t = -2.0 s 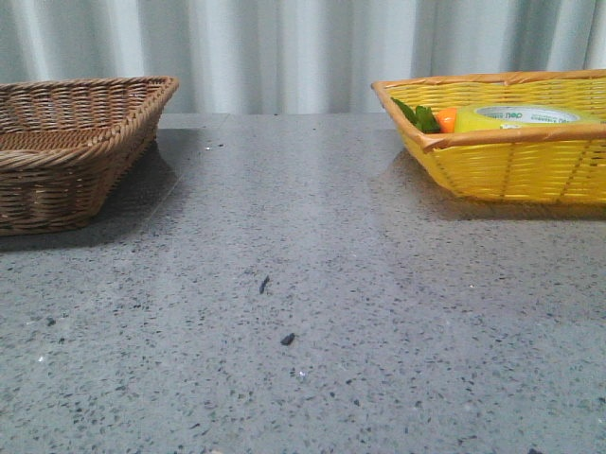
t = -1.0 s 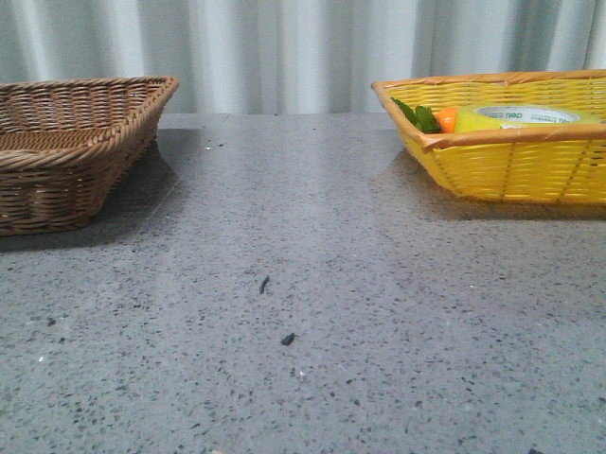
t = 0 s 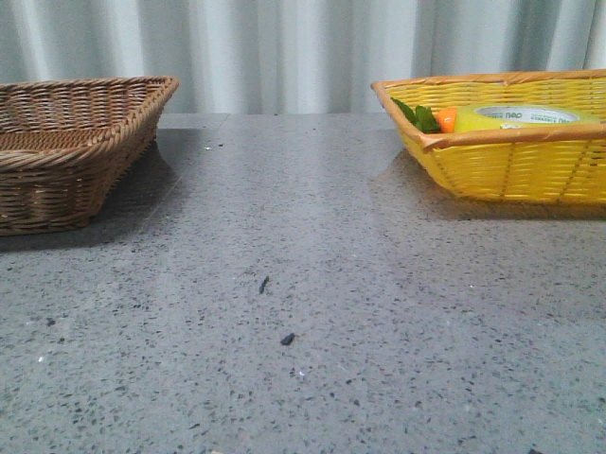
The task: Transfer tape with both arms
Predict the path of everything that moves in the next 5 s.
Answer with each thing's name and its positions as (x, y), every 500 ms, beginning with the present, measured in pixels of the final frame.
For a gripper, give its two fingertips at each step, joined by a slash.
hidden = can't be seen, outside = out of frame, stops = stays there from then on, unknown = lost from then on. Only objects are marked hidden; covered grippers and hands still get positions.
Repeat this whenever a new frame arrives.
yellow tape roll: (526, 142) (526, 142) (526, 142) (526, 142) (526, 142) (526, 142) (526, 142) (526, 142) (526, 142) (526, 142) (526, 120)

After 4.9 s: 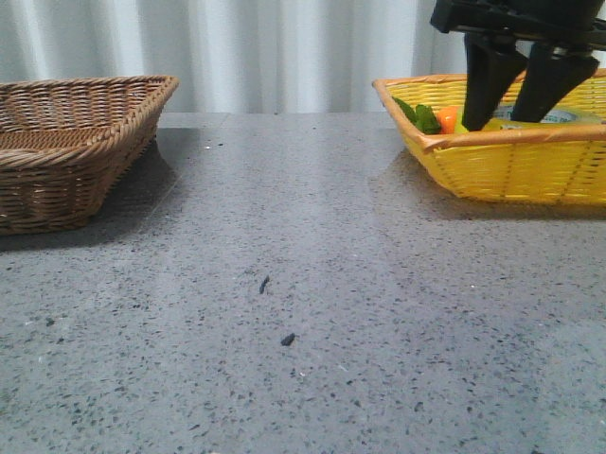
yellow tape roll: (526, 142) (528, 33) hidden (307, 153) (306, 157) (305, 161) (305, 161) (305, 161) (305, 161) (302, 159) hidden
left gripper: outside outside outside outside outside outside outside (227, 99)/(289, 82) (229, 142)/(296, 126) (240, 147)/(281, 139) outside
right gripper: (472, 130)/(522, 125) outside outside (249, 135)/(276, 128) outside outside outside outside outside outside outside

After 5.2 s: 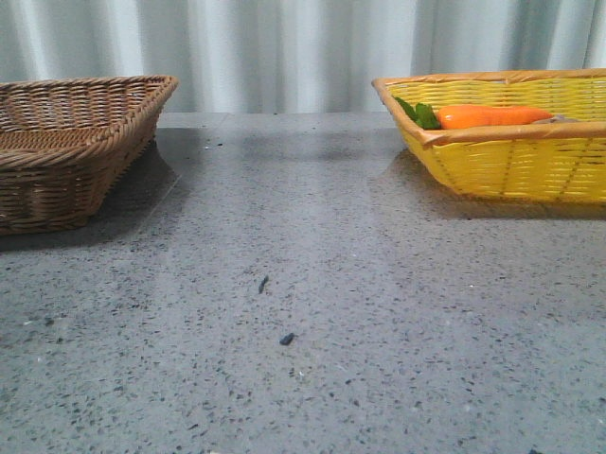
yellow tape roll: hidden (38, 4) (29, 110) (29, 138) stops

